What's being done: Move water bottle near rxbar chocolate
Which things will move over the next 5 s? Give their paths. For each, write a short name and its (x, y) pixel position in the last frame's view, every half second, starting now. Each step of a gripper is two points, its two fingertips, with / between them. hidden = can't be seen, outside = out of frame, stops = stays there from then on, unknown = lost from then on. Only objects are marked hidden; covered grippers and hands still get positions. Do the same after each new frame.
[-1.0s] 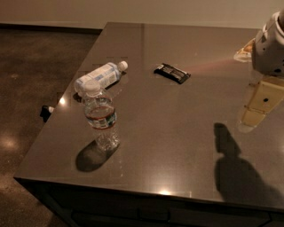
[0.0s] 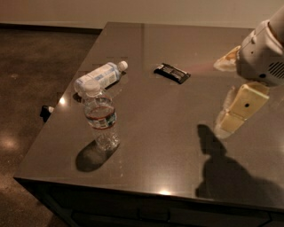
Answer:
clear water bottle with red-edged label: (101, 116) (101, 116) (101, 116) (101, 116) (101, 116) (102, 115) (102, 111) (121, 97) (146, 75) (163, 62) (176, 55)
robot gripper with yellow fingers: (219, 134)/(215, 66) (190, 142)/(190, 74) (149, 148)/(155, 80) (120, 144)/(132, 78) (100, 141)/(116, 78) (94, 131)/(108, 84) (91, 118)/(101, 91) (110, 102)/(120, 78) (135, 79)/(144, 60) (153, 63)/(163, 47) (166, 55)/(175, 43)

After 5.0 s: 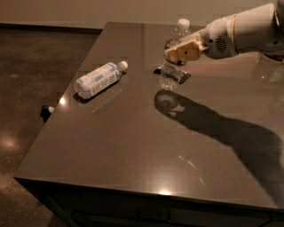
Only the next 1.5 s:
clear water bottle with red-edged label: (176, 55) (178, 56) (178, 59) (177, 62)
robot gripper with yellow fingers: (166, 55)/(175, 43) (168, 57)/(177, 45) (169, 59)/(177, 48) (168, 61)/(177, 50)

